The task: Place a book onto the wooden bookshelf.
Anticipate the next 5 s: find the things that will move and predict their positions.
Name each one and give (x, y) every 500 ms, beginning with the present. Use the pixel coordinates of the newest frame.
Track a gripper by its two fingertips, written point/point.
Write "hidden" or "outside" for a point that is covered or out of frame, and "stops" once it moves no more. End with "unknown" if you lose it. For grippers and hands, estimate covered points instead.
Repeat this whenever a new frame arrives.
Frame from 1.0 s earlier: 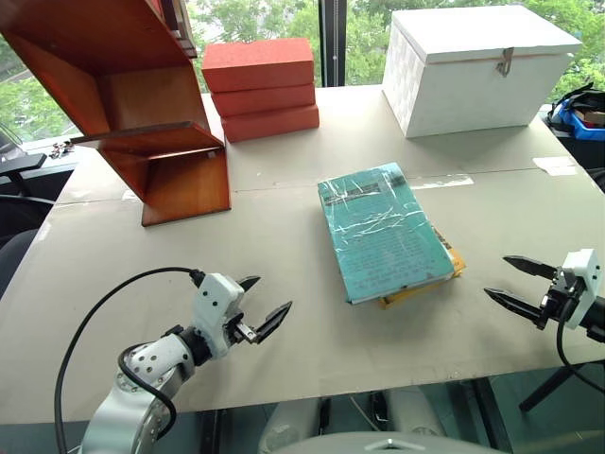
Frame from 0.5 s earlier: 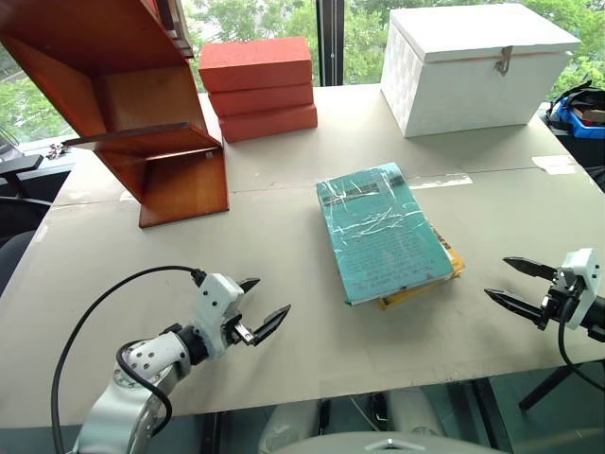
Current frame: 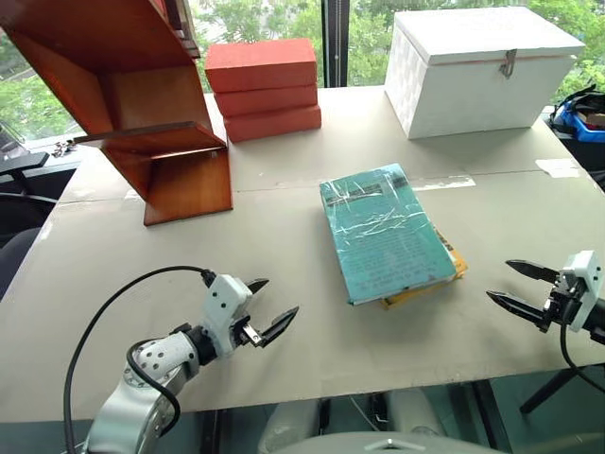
teal plastic-wrapped book: (383, 233) (409, 237) (408, 235) (407, 235) (394, 238) (391, 239) (384, 196) (370, 123) (356, 50) (265, 49) (186, 92)
yellow plastic-wrapped book: (395, 238) (422, 245) (418, 239) (417, 238) (415, 238) (414, 238) (415, 238) (416, 238) (417, 238) (414, 238) (408, 235)
left gripper: (269, 280)/(299, 306) (269, 281)/(299, 308) (273, 254)/(297, 289) (275, 245)/(292, 285) (277, 242)/(293, 283) (331, 257)/(329, 274) (339, 215)/(336, 227) (318, 149)/(323, 163) (296, 82)/(310, 100) (201, 46)/(213, 75) (145, 79)/(156, 110)
right gripper: (505, 262)/(486, 291) (513, 253)/(491, 282) (515, 224)/(499, 238) (479, 226)/(474, 233) (458, 244)/(456, 250) (486, 233)/(474, 267) (499, 225)/(489, 266) (505, 200)/(497, 240) (511, 175)/(505, 215) (489, 132)/(486, 163) (477, 122)/(464, 149)

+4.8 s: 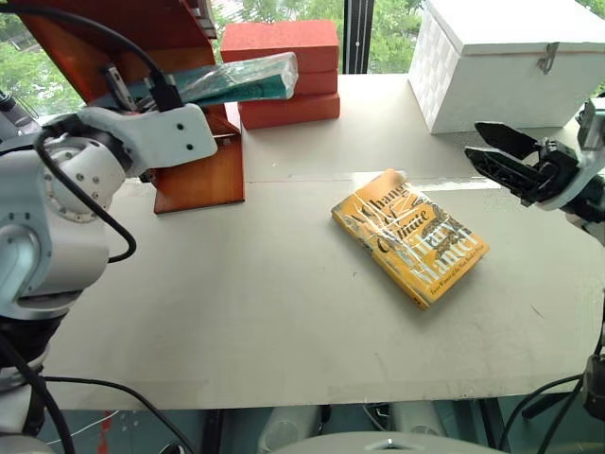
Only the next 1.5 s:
teal plastic-wrapped book: (197, 89) (170, 96) (161, 104) (167, 107)
left gripper: (157, 76)/(167, 107) (127, 83)/(138, 113) (87, 76)/(123, 145) (212, 203)/(246, 241)
right gripper: (475, 124)/(464, 149) (480, 119)/(464, 149) (483, 117)/(468, 145) (499, 212)/(477, 239)

